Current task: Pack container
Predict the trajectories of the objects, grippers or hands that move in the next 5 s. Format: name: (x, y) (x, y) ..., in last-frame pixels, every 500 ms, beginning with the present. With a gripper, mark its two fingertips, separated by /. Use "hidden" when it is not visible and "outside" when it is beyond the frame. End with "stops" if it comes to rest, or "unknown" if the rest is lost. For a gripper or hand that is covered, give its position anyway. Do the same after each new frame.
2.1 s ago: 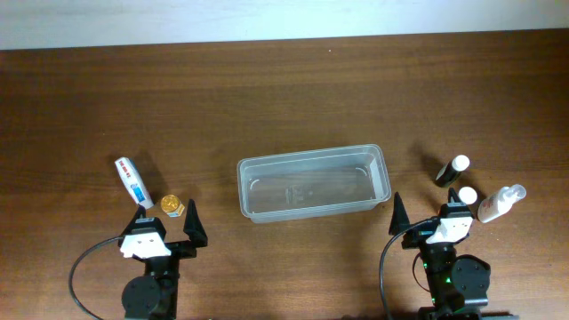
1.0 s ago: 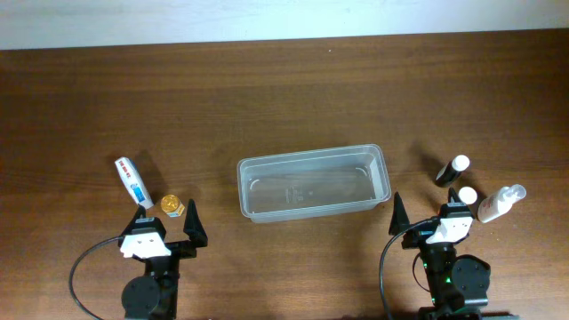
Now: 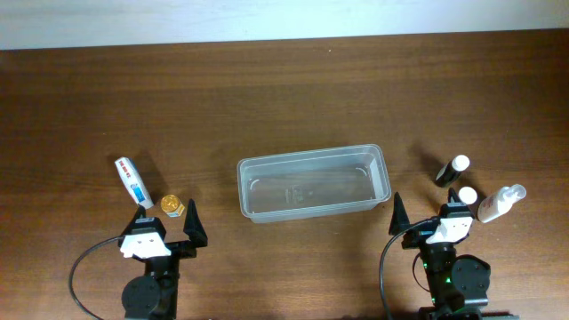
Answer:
orange tube with white cap: (457, 204) (457, 204) (457, 204) (457, 204) (457, 204) (457, 204) (457, 204) (456, 204) (446, 203) (405, 163) (384, 162)
robot's left gripper: (140, 208)/(187, 201) (140, 208)/(187, 201) (141, 207)/(188, 201) (137, 207)/(188, 202) (145, 203)/(195, 198) (149, 194)/(198, 189) stops
robot's right gripper: (397, 193)/(443, 190) (397, 193)/(443, 190) (396, 193)/(441, 190) (419, 190)/(469, 195) (439, 173)/(488, 190) (442, 182)/(483, 204) (443, 188)/(467, 201) (449, 193)/(460, 199) (444, 192)/(453, 196) (404, 151)/(414, 151) (373, 152)/(382, 151)

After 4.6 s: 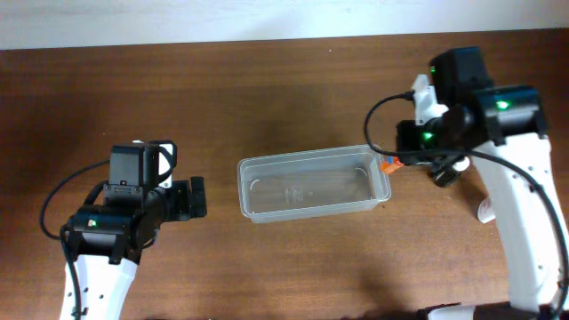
orange tube with white cap: (397, 161) (381, 163) (372, 163) stops
dark bottle with white cap: (452, 171) (452, 171) (452, 171) (452, 171) (452, 171) (452, 171) (448, 172) (445, 179) stops
robot's right gripper: (396, 151)/(406, 151) (371, 153)/(380, 153) (366, 155)/(380, 155) (373, 140)/(398, 139) (451, 136)/(478, 148) (438, 158)/(459, 168) (444, 163)/(453, 168) (431, 164)/(444, 166) (445, 148)/(467, 153) (438, 164)/(457, 170) (438, 170)/(445, 172)

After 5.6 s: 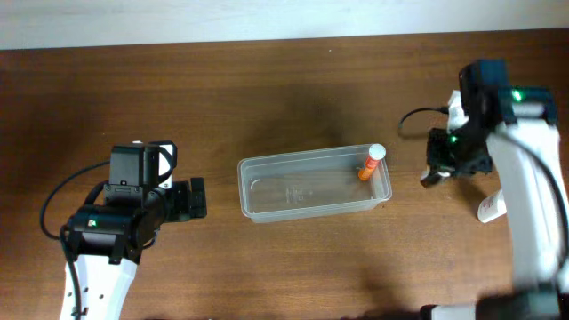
dark bottle with white cap: (437, 175) (386, 180) (371, 186) stops
white bottle with clear cap: (501, 204) hidden (501, 204) (501, 204) (501, 204) (501, 204) (492, 198) (447, 171) (402, 144) (369, 157) (349, 164)
robot's right gripper: (432, 165)/(441, 167) (387, 170)/(396, 169) (368, 182)/(375, 181) (364, 185)/(379, 183) (462, 136)/(494, 149) (500, 180)/(525, 201) (496, 190)/(506, 198) (486, 191)/(491, 195) (406, 145)/(412, 144) (352, 150)/(357, 149) (346, 159)/(351, 158)

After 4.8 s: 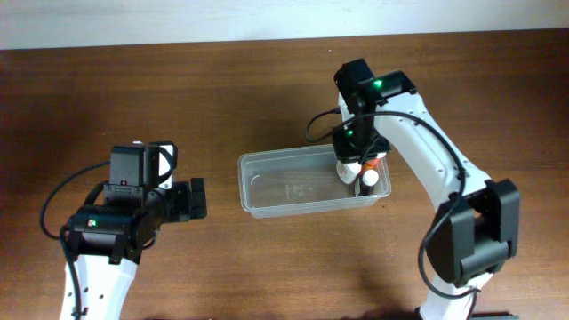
robot's left gripper: (149, 195)/(198, 191) (149, 195)/(198, 191) (147, 195)/(197, 191) (157, 206)/(202, 199) (160, 213)/(201, 202) (170, 210)/(194, 203) (171, 206)/(193, 200) (174, 211)/(191, 206) (174, 215)/(190, 211) (221, 161)/(240, 162) (302, 176)/(319, 179)
robot's right gripper: (345, 159)/(351, 158) (343, 159)/(359, 156) (375, 118)/(412, 115) (444, 131)/(483, 141) stops

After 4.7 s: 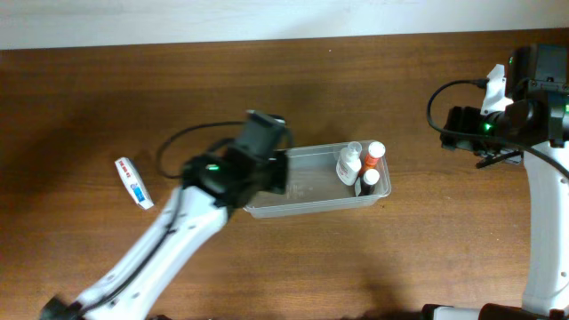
white and blue medicine box: (134, 183) (134, 183) (134, 183) (134, 183) (133, 182) (131, 180) (130, 178) hidden hidden (278, 173) (278, 173)
robot's left gripper: (262, 163)/(280, 165) (307, 185)/(323, 187) (285, 177)/(315, 179) (136, 170)/(180, 147) (113, 207)/(148, 180) (132, 206)/(149, 195) (132, 197)/(142, 190) (230, 151)/(239, 154) (270, 176)/(275, 180) (242, 156)/(270, 181) (191, 133)/(237, 149)

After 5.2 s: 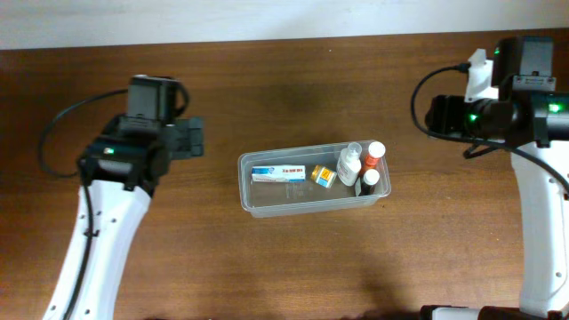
robot's left gripper: (136, 132)/(189, 129) (114, 154)/(170, 146) (114, 241)/(169, 232) (117, 254)/(172, 246) (117, 254)/(172, 246) (117, 255)/(172, 246) (117, 255)/(172, 246) (116, 255)/(171, 246) (127, 225)/(178, 217) (136, 209)/(184, 202) (137, 209)/(184, 202)
robot's right gripper: (426, 117)/(466, 121) (435, 121)/(477, 124) (414, 219)/(463, 221) (406, 236)/(452, 238) (405, 212)/(454, 206) (395, 196)/(442, 189) stops

